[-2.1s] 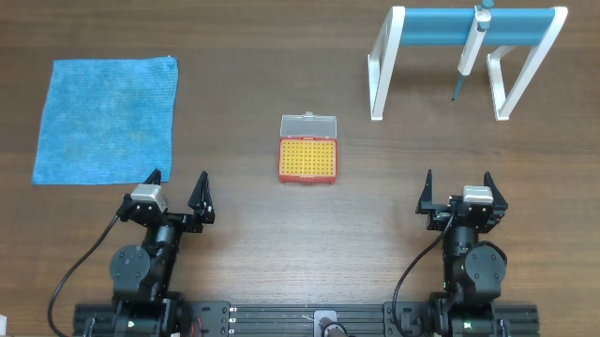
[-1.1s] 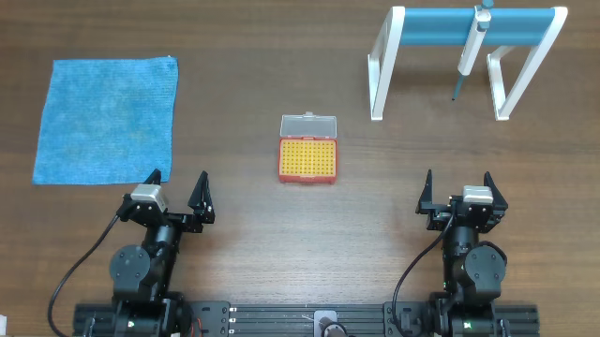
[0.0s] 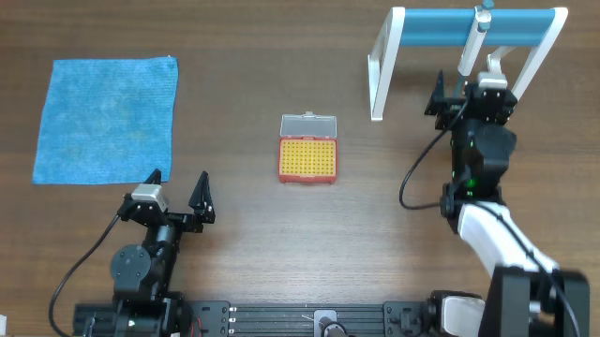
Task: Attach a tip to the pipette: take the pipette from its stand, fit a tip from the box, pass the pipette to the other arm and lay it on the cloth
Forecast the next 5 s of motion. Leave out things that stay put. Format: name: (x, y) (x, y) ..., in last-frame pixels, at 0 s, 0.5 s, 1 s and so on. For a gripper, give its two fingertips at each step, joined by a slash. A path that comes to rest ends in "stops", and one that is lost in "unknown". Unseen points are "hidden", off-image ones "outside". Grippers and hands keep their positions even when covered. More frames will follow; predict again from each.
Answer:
white and blue pipette: (472, 46) (472, 46) (472, 46) (472, 46) (472, 48) (429, 81) (337, 127) (302, 121) (306, 120) (303, 122) (300, 125)
robot's right gripper: (443, 63)/(494, 66) (446, 40)/(494, 45) (439, 40)/(488, 40) (442, 42)/(490, 43) (465, 38)/(471, 38) (464, 47)/(471, 47) (295, 137)/(299, 132) (287, 122)/(291, 118) (292, 120)/(296, 117) (291, 123)/(295, 119) (287, 129)/(291, 125)

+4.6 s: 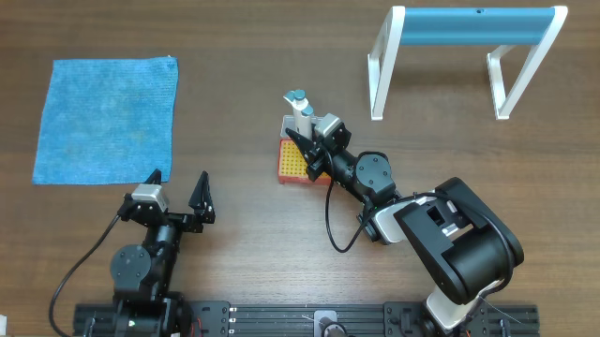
white and blue pipette: (303, 123) (299, 125) (291, 124) (276, 116) (273, 113) (272, 113) (271, 112) (178, 102) (84, 92) (90, 99) (95, 106)
yellow pipette tip: hidden hidden hidden (299, 176) (290, 181) (287, 185) (283, 190) (198, 179) (113, 168) hidden hidden
robot's left gripper: (161, 171)/(204, 172) (161, 171)/(204, 172) (161, 171)/(204, 172) (161, 171)/(204, 172) (208, 175)/(207, 172) (273, 81)/(269, 96) (293, 101)/(291, 108) (187, 57)/(186, 56) (81, 81)/(89, 78) (91, 86)/(99, 85) (82, 86)/(120, 86)
robot's right gripper: (288, 126)/(292, 122) (287, 129)/(290, 125) (288, 125)/(292, 121) (256, 132)/(258, 126) (252, 134)/(255, 129) (251, 136)/(254, 131) (250, 139)/(252, 134) (289, 152)/(299, 131) (364, 127)/(402, 136) (371, 117)/(411, 131) (370, 116)/(409, 132)

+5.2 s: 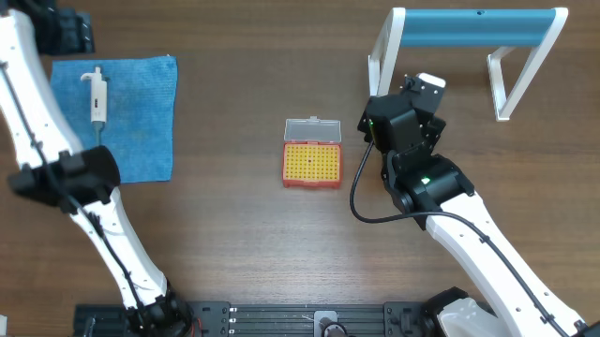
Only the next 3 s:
robot's left gripper: (36, 44)/(83, 37) (122, 214)/(168, 203) (149, 218)/(188, 206) (148, 172)/(188, 170) stops
robot's right gripper: (378, 91)/(419, 106) (422, 177)/(474, 170) (434, 222)/(481, 217) (435, 222)/(482, 217) (435, 222)/(482, 217) (432, 166)/(478, 166) (421, 171)/(466, 168)

